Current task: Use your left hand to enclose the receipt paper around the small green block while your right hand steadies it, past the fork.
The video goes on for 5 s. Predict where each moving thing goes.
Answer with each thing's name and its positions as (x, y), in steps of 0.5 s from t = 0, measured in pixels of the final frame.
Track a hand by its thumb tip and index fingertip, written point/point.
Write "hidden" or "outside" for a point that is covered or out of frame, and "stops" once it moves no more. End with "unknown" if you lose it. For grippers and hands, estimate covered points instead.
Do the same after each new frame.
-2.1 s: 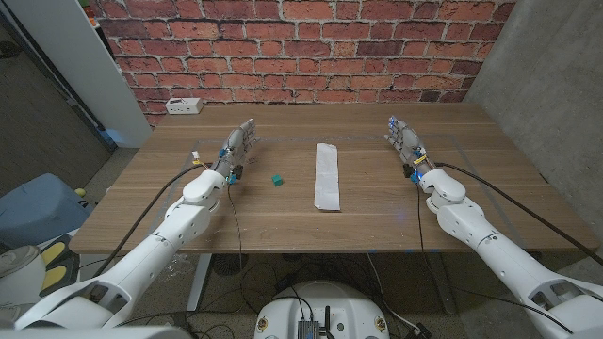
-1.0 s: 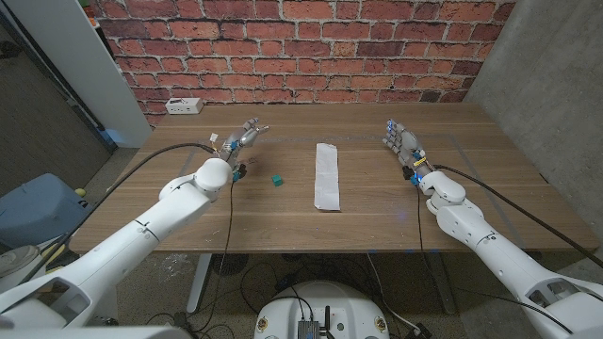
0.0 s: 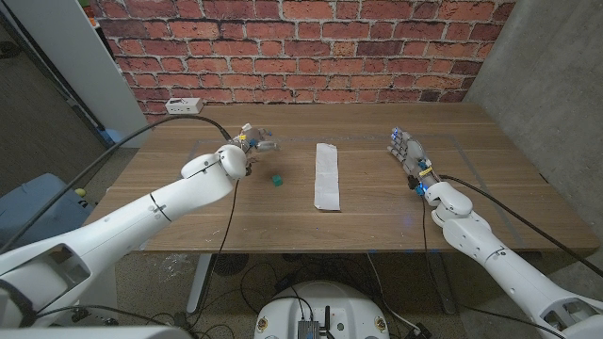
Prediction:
left robot hand: (278, 147)/(270, 133) (279, 157)/(276, 144) (281, 167)/(281, 155) (281, 175)/(282, 164) (281, 176)/(268, 167) (280, 176)/(262, 166) (279, 176)/(261, 167) (280, 177)/(264, 172) (281, 177)/(267, 177) stops
right robot hand: (397, 129)/(393, 133) (400, 131)/(395, 136) (402, 133)/(397, 139) (405, 134)/(399, 140) (407, 135)/(400, 141) (410, 136)/(403, 142) stops

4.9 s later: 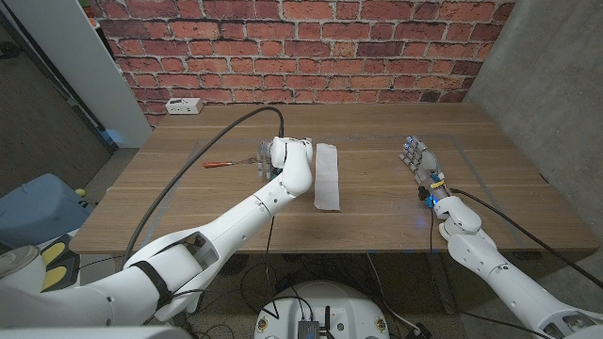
left robot hand: (283, 179)/(270, 179) (282, 179)/(268, 178) (279, 179)/(264, 176) (278, 179)/(266, 176) (281, 179)/(269, 177) (284, 180)/(272, 178) (285, 179)/(275, 176) (285, 178)/(279, 172) (285, 177)/(283, 168) (285, 177)/(288, 166) (285, 177)/(294, 165)
right robot hand: (414, 137)/(406, 144) (413, 136)/(406, 144) (412, 136)/(404, 144) (412, 139)/(404, 146) (414, 142)/(407, 149) (416, 145)/(410, 152) (418, 145)/(411, 153) (418, 144)/(412, 152) stops

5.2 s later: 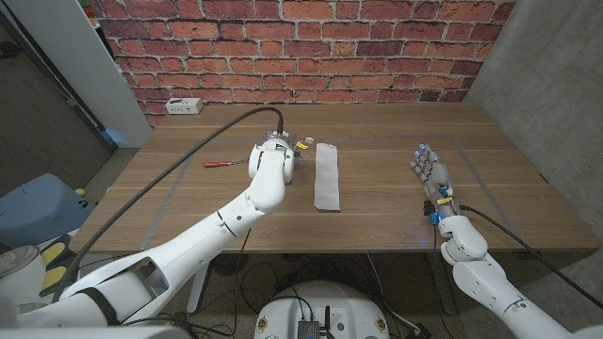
small green block: (286, 182) (286, 182) (286, 182) (286, 182) (286, 181) (285, 180) (284, 180) (283, 179) (285, 173) (293, 160) (305, 153)
left robot hand: (285, 177)/(297, 165) (284, 176)/(296, 166) (282, 175)/(296, 168) (281, 174)/(295, 169) (280, 180)/(292, 177) (280, 181)/(291, 179) (280, 182)/(290, 179) (279, 182)/(289, 179) (281, 176)/(290, 172) (288, 163)/(298, 159) (300, 157)/(309, 154)

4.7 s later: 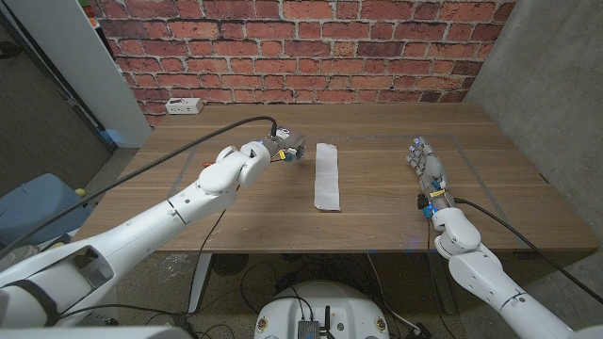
small green block: (298, 154) (310, 153) (319, 159) (324, 165) (326, 170) stops
left robot hand: (293, 158)/(302, 154) (305, 155)/(314, 153) (315, 162)/(324, 160) (319, 168)/(328, 166) (322, 173)/(331, 171) (322, 175)/(332, 174) (323, 176)/(332, 173) (322, 176)/(332, 173) (320, 174)/(333, 169) (316, 170)/(330, 166) (311, 165)/(324, 162)
right robot hand: (418, 137)/(412, 148) (422, 139)/(415, 150) (425, 142)/(417, 152) (428, 143)/(420, 152) (430, 144)/(422, 153) (430, 145)/(423, 154) (430, 145)/(422, 154) (428, 144)/(421, 153) (426, 142)/(419, 152) (416, 143)/(412, 151) (405, 144)/(404, 151)

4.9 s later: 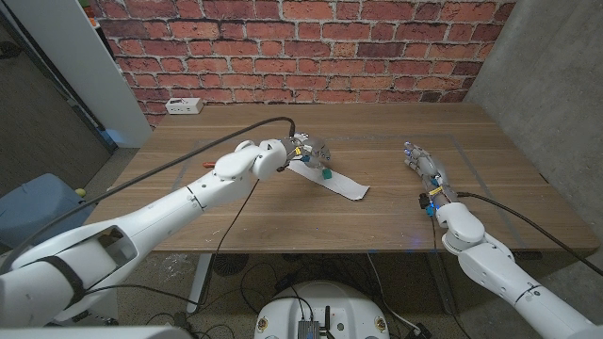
left robot hand: (313, 167)/(327, 164) (303, 161)/(313, 157) (292, 157)/(298, 152) (282, 156)/(286, 150) (279, 157)/(283, 151) (282, 159)/(284, 152) (284, 161)/(285, 152) (285, 163)/(287, 155) (287, 163)/(291, 155) (288, 163)/(295, 155) (290, 161)/(299, 154)
right robot hand: (408, 143)/(406, 151) (395, 148)/(394, 151) (385, 158)/(382, 155) (379, 167)/(373, 162) (376, 172)/(370, 166) stops

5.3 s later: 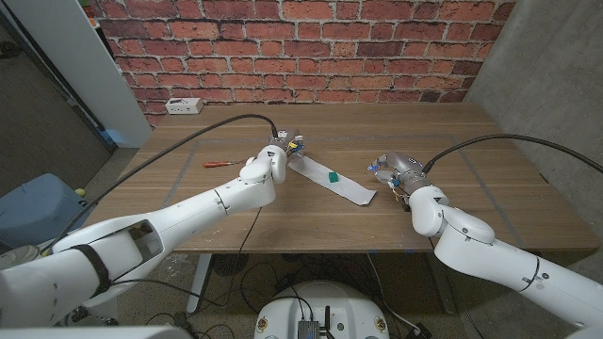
left robot hand: (290, 162)/(299, 154) (291, 164)/(295, 155) (293, 165)/(294, 156) (296, 167)/(298, 157) (298, 167)/(301, 158) (300, 168)/(304, 159) (301, 168)/(306, 159) (299, 161)/(305, 152) (297, 155)/(306, 146) (295, 151)/(309, 144) (293, 157)/(304, 155)
right robot hand: (375, 173)/(368, 168) (376, 172)/(370, 167) (376, 172)/(370, 167) (378, 172)/(371, 167) (379, 172)/(373, 167) (381, 172)/(374, 166) (382, 171)/(375, 165) (384, 171)/(378, 163) (385, 174)/(381, 165) (385, 180)/(383, 169) (380, 185)/(376, 177)

